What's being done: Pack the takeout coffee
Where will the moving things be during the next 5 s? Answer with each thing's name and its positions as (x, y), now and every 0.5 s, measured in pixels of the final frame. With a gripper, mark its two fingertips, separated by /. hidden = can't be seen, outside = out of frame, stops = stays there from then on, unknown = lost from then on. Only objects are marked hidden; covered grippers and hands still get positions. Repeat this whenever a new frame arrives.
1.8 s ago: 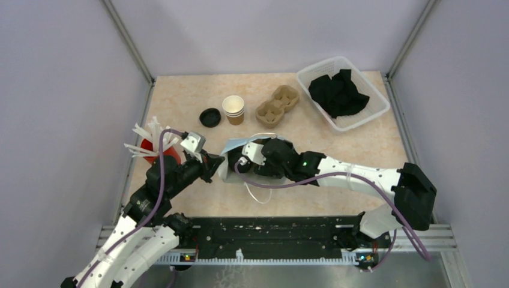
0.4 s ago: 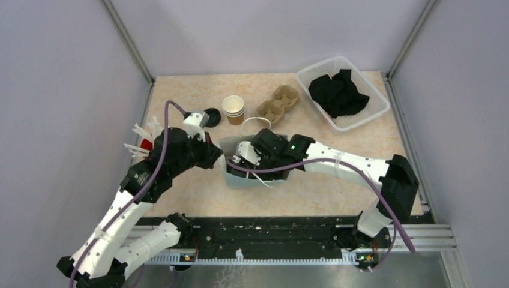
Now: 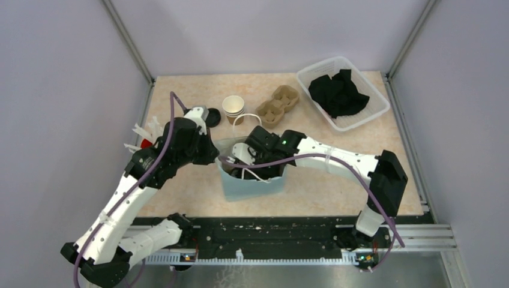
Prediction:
white wrapped straw: (150, 138) (150, 138) (150, 138) (150, 138) hidden hidden (150, 138) (154, 132) (162, 119) (196, 105) (231, 144)
robot's left gripper: (218, 152)/(218, 152) (217, 149)/(217, 149) (219, 149)/(219, 149) (217, 147)/(225, 147) (197, 134)/(218, 131) (168, 148)/(192, 144) (167, 143)/(179, 141) (171, 137)/(171, 137) (163, 119)/(163, 119) (164, 114)/(164, 114) (207, 143)/(207, 143)
robot's right gripper: (265, 182)/(267, 164) (261, 185)/(265, 163) (254, 181)/(261, 155) (255, 163)/(270, 138) (262, 139)/(285, 118) (291, 126)/(317, 109) (295, 131)/(320, 113) (296, 131)/(321, 113) (296, 129)/(322, 111) (294, 126)/(320, 110) (301, 112)/(331, 104)

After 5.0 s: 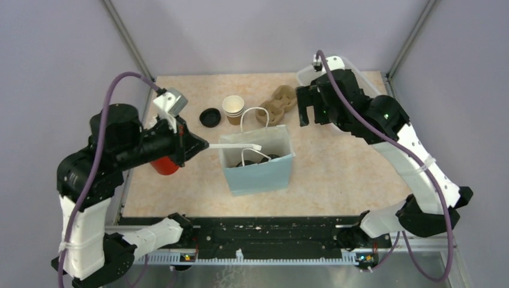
white wrapped straw: (233, 146) (237, 139) (245, 141) (248, 149) (245, 158) stops
robot's left gripper: (208, 143)/(208, 143) (221, 132)/(221, 132) (232, 131)/(232, 131) (242, 134)/(247, 136) (187, 125)/(213, 125) (136, 137)/(159, 127) (128, 157)/(147, 141) (135, 164)/(144, 156) (137, 155)/(139, 154) (138, 151)/(138, 151) (133, 143)/(133, 143)
robot's right gripper: (302, 112)/(332, 104) (312, 120)/(343, 115) (316, 122)/(347, 116) (316, 126)/(346, 118) (311, 126)/(339, 114) (304, 132)/(330, 119) (300, 140)/(324, 125) stops

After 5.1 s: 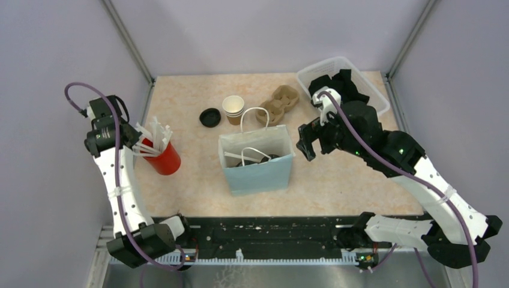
white wrapped straw: (147, 148) (145, 139) (122, 126) (140, 113) (170, 101) (201, 109) (225, 121) (239, 137) (248, 150) (256, 155) (277, 157)
robot's left gripper: (131, 142)/(131, 142) (118, 131)/(118, 131) (101, 122)/(101, 122) (116, 103)/(116, 103) (161, 97)/(161, 97) (193, 101)/(193, 101) (210, 117)/(210, 117) (222, 130)/(222, 130) (232, 148)/(232, 148) (232, 143)/(237, 149) (224, 128)/(237, 137)
robot's right gripper: (298, 143)/(321, 127) (297, 146)/(319, 130) (295, 147)/(318, 131) (295, 145)/(318, 130) (297, 142)/(322, 129) (298, 138)/(324, 128) (303, 137)/(331, 130) (307, 137)/(335, 132) (309, 138)/(337, 134) (310, 140)/(338, 137) (307, 143)/(335, 138)

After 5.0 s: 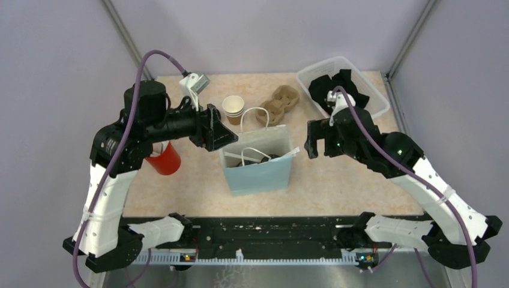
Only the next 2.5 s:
robot's right gripper: (306, 144)/(333, 138) (291, 146)/(305, 146) (294, 147)/(299, 147) (298, 136)/(298, 136) (281, 144)/(281, 144) (255, 143)/(275, 134)

